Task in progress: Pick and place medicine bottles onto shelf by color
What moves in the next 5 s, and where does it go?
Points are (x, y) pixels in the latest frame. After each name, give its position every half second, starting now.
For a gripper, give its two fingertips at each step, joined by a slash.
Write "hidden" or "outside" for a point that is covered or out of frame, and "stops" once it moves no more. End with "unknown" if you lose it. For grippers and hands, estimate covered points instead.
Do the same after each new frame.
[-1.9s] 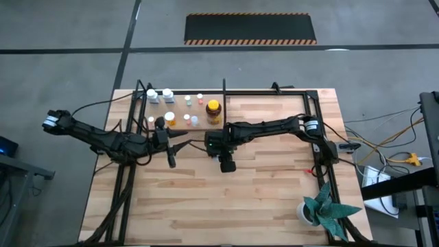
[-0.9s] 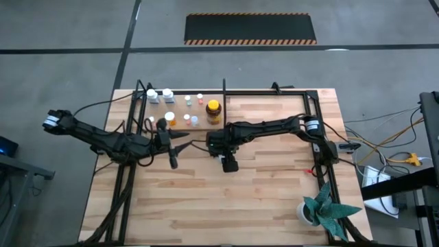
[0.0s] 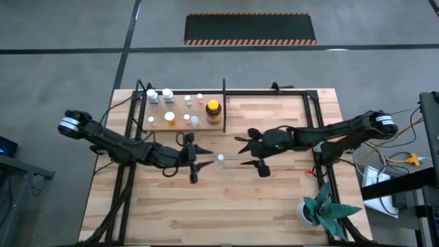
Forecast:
small teal bottle with white cap: (221, 158) hidden (221, 158) (221, 158) (221, 158) (221, 158) hidden hidden hidden (185, 106) hidden
robot's left gripper: (213, 153)/(214, 160) (223, 156)/(225, 168) (222, 150)/(224, 161) (220, 151)/(222, 162) (221, 152)/(223, 163) (221, 153)/(223, 161) (222, 154)/(223, 159) (221, 153)/(222, 157) (199, 124)/(201, 129) (178, 99)/(181, 102) (172, 103)/(176, 105)

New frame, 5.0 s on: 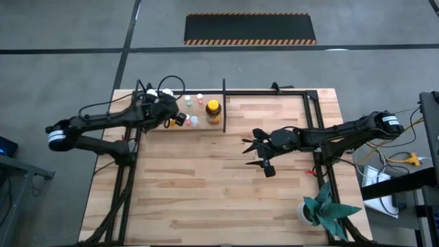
robot's left gripper: (172, 103)/(176, 105) (175, 102)/(179, 104) (177, 102)/(181, 103) (177, 102)/(181, 104) (176, 102)/(182, 105) (177, 100)/(183, 103) (196, 127)/(199, 133) (185, 165)/(185, 171) (170, 154)/(170, 154) stops
robot's right gripper: (245, 163)/(242, 154) (245, 163)/(242, 154) (245, 163)/(242, 154) (245, 163)/(242, 154) (245, 163)/(242, 154) (244, 163)/(242, 154) (245, 156)/(243, 146) (257, 153)/(256, 143) (273, 147)/(274, 136) (283, 141)/(285, 131) (287, 134)/(290, 126)

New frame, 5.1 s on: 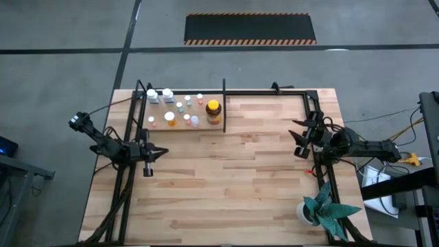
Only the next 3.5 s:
robot's right gripper: (287, 131)/(290, 123) (284, 133)/(286, 125) (278, 138)/(279, 131) (278, 142)/(278, 135) stops

